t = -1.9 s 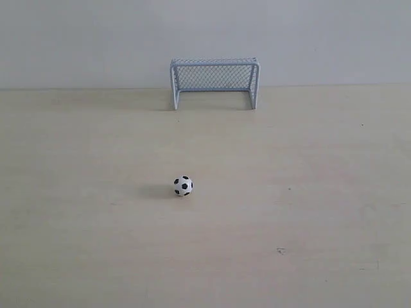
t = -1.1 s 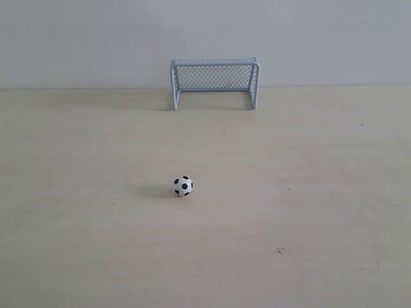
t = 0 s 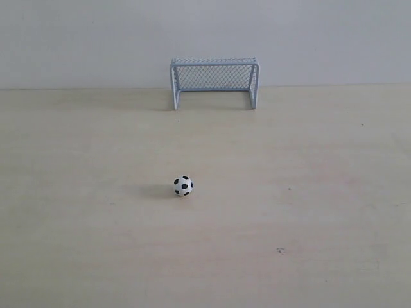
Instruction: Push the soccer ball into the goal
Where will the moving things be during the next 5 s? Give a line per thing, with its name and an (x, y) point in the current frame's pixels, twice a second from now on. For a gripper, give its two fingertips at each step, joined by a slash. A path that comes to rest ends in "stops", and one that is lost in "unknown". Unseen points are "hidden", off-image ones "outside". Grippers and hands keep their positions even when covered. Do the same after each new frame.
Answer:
robot's right gripper: outside outside outside outside outside outside (380, 102)/(380, 102) (353, 97)/(353, 97) (315, 106)/(315, 106) (277, 116)/(277, 116) (249, 125)/(249, 125)

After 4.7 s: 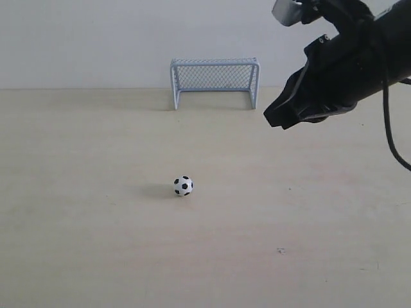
robot's right gripper: (269, 117)/(269, 117) (225, 134)/(225, 134) (201, 149)/(201, 149) (197, 155)/(197, 155) (190, 161)/(190, 161) (169, 178)/(169, 178) (174, 194)/(174, 194) (172, 196)/(172, 196) (175, 193)/(175, 193) (175, 193)/(175, 193) (176, 197)/(176, 197)

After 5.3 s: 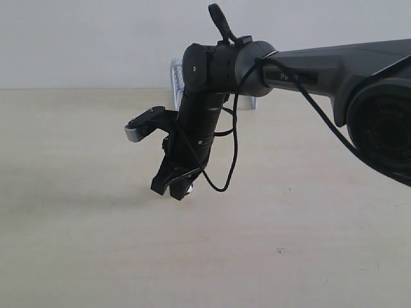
small black and white soccer ball: (184, 186) (184, 186) hidden (231, 96) (218, 111) (205, 126) (192, 141) (162, 162) (126, 191) (82, 233) hidden
robot's right gripper: (176, 197)/(176, 197) (170, 210)/(170, 210) (172, 210)/(172, 210) (178, 194)/(178, 194) (178, 168)/(178, 168) (196, 156)/(196, 156) (260, 120)/(260, 120) (294, 97)/(294, 97) (313, 77)/(313, 77) (349, 60)/(349, 60) (399, 59)/(399, 59)

